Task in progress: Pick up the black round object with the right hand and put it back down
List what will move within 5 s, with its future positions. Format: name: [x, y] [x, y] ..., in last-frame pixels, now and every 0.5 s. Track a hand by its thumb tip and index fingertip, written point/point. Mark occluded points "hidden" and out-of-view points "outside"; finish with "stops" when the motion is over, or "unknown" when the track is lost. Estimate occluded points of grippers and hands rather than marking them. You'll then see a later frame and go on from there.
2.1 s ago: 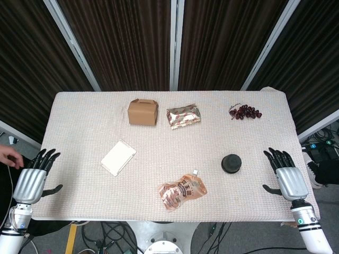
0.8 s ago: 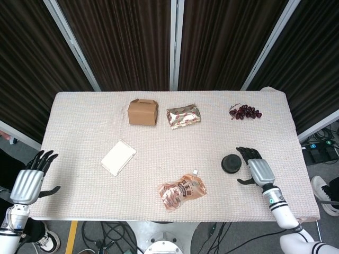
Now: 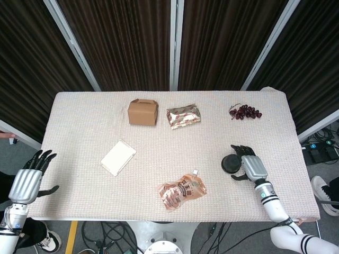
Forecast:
black dice cup cover: [231, 164] [231, 164] [231, 164] [231, 164] [232, 163] [233, 157] [235, 142] [230, 146] [227, 148] [226, 148] [211, 158]
black round dice cup base: [231, 164] [231, 164] [231, 164] [231, 164] [231, 163] [232, 158] [233, 143] [229, 147] [226, 148] [225, 148] [210, 158]
right robot hand: [231, 176]/[231, 146] [230, 175]/[230, 146] [229, 175]/[229, 146] [229, 174]/[229, 146] [230, 173]/[230, 146] [231, 168]/[230, 148] [231, 154]/[231, 131] [227, 158]/[226, 135] [225, 159]/[223, 137] [224, 159]/[222, 138] [211, 169]/[206, 148]

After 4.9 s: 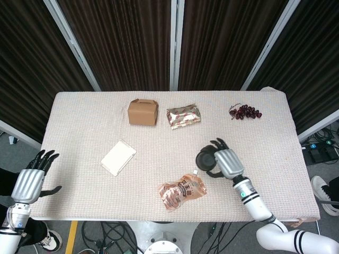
black dice cup cover: [206, 160] [229, 148] [203, 158] [195, 162] [201, 162] [224, 159] [228, 161] [228, 164] [228, 164] [228, 164] [231, 162]
black round dice cup base: [206, 161] [228, 148] [203, 158] [195, 163] [201, 163] [224, 160] [228, 162] [228, 164] stops
right robot hand: [207, 172]/[201, 151] [229, 158]/[225, 137] [205, 168]/[198, 148] [197, 173]/[189, 153] [203, 173]/[196, 153] [225, 169]/[220, 149] [228, 171]/[224, 150] [228, 173]/[224, 144] [228, 173]/[223, 143] [228, 173]/[224, 144] [229, 169]/[226, 144]

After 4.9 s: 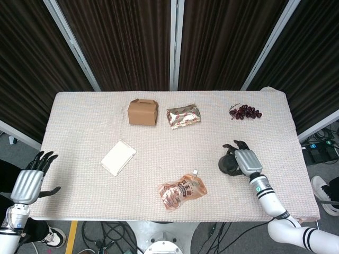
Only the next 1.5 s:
black dice cup cover: [228, 164] [243, 152] [254, 162] [253, 162]
right robot hand: [227, 171]/[223, 146] [239, 161]/[239, 134] [252, 170]/[251, 144] [255, 170]/[250, 132]

